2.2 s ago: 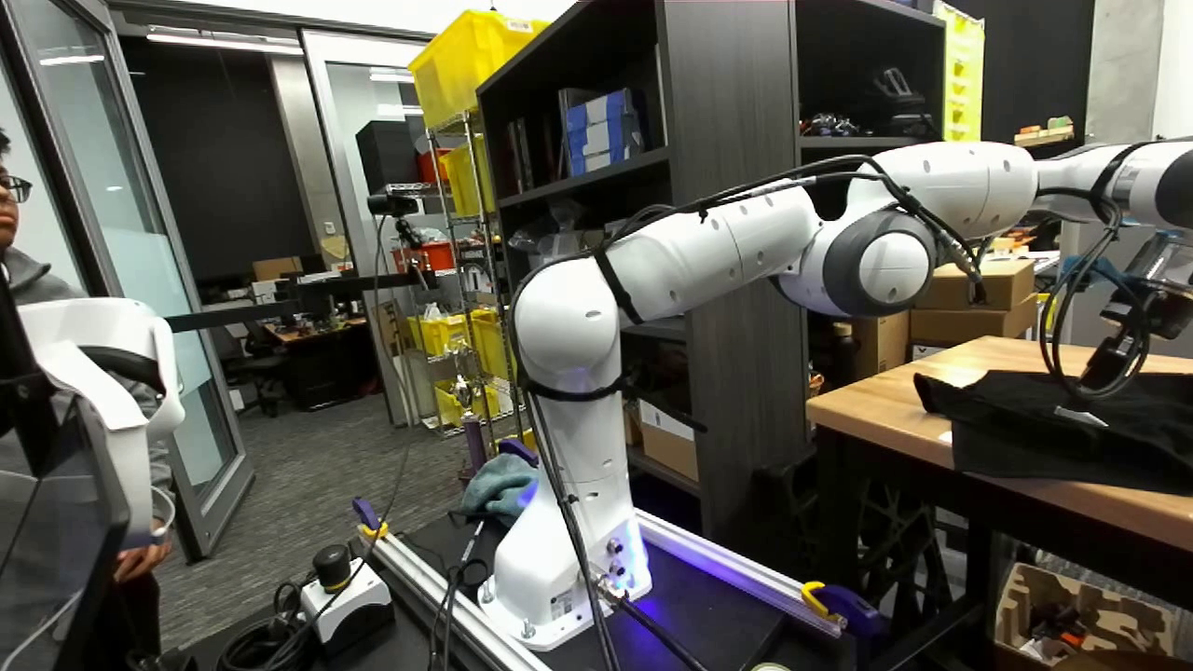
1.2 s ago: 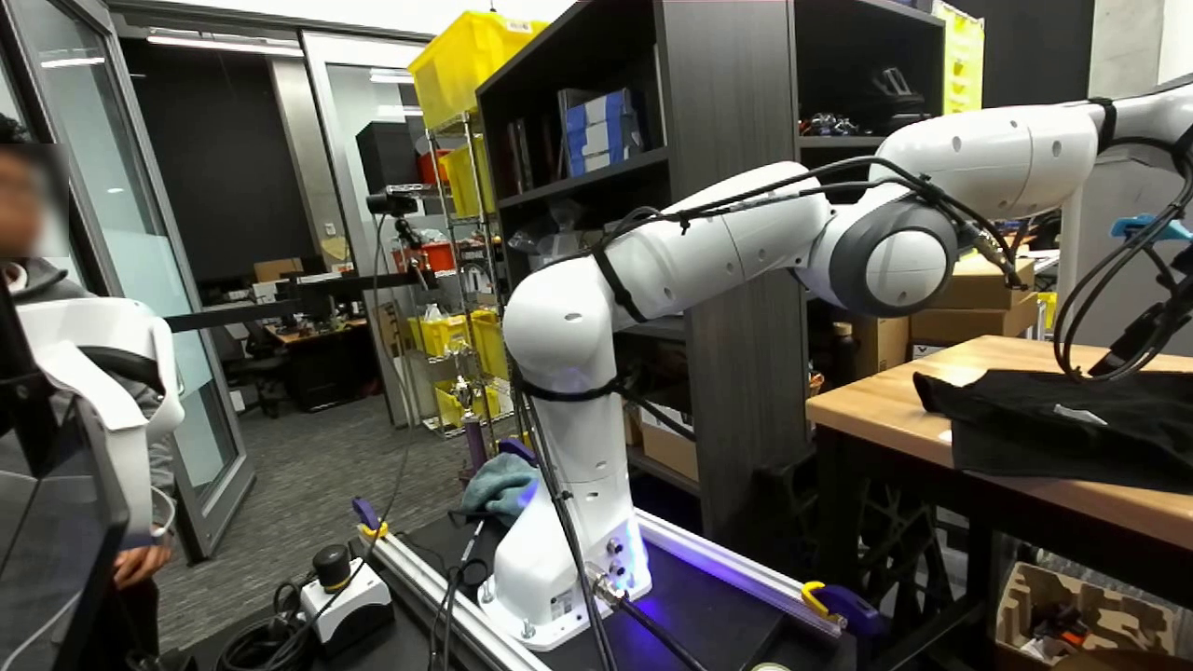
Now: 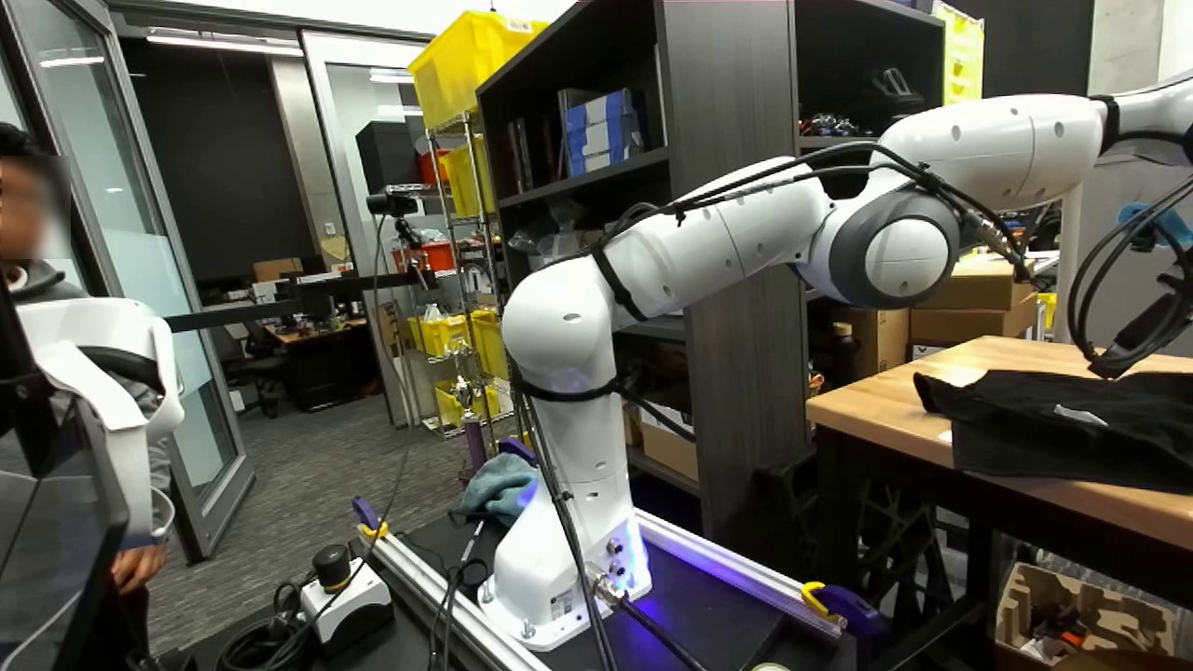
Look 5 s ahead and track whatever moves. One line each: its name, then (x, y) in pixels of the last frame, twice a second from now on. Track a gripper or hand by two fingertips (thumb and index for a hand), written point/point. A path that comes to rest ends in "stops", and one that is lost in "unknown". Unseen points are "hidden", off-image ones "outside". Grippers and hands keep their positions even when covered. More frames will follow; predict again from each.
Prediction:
gripper: (1098, 374)/(1106, 374) (1065, 381)/(1073, 385) (1043, 391)/(1050, 390) (1071, 401)/(1083, 397) (1078, 410)/(1093, 407) (1070, 423)/(1089, 424) (1073, 426)/(1088, 426) (1077, 422)/(1080, 422) (1089, 386)/(1091, 386) (1159, 366)/(1161, 366) outside

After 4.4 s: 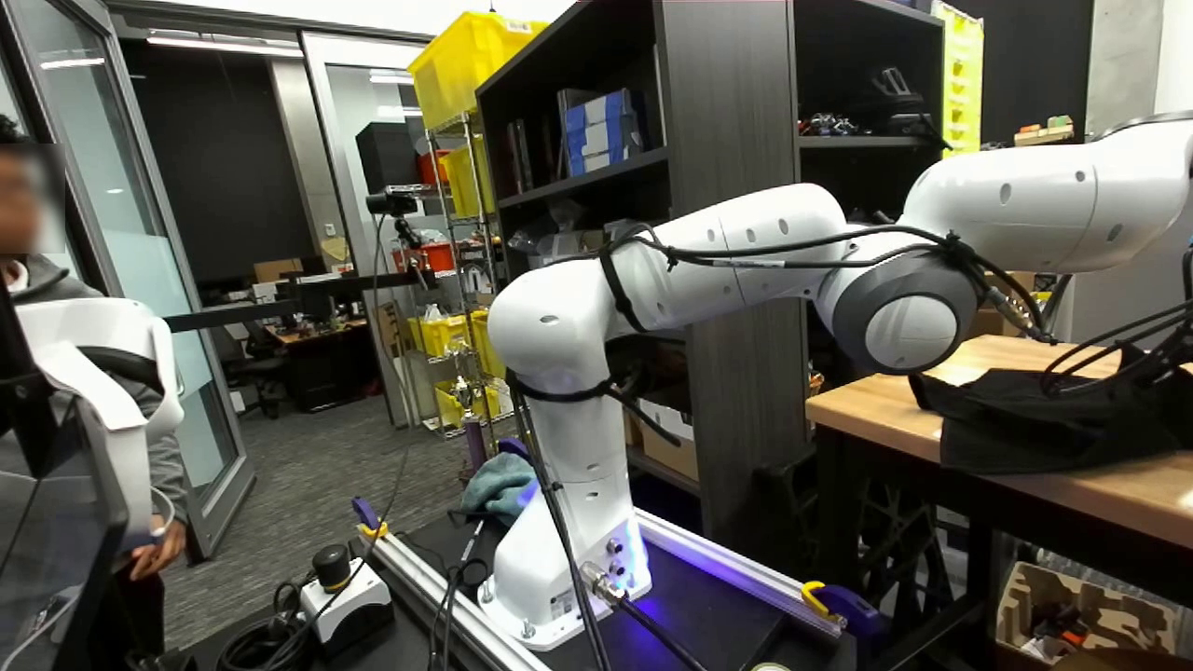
black T-shirt: (1077, 417) (1089, 416) (1100, 415) (1112, 414) (1130, 423) stops
human hand: (158, 516)/(136, 550) (158, 517)/(136, 550) (158, 518)/(136, 550) (158, 518)/(136, 550) (158, 516)/(136, 550) (158, 516)/(136, 550) (158, 515)/(136, 548) (157, 516)/(131, 551) (127, 549)/(117, 566) outside outside
gripper: (1144, 368)/(1146, 368) outside outside outside outside outside outside outside stops

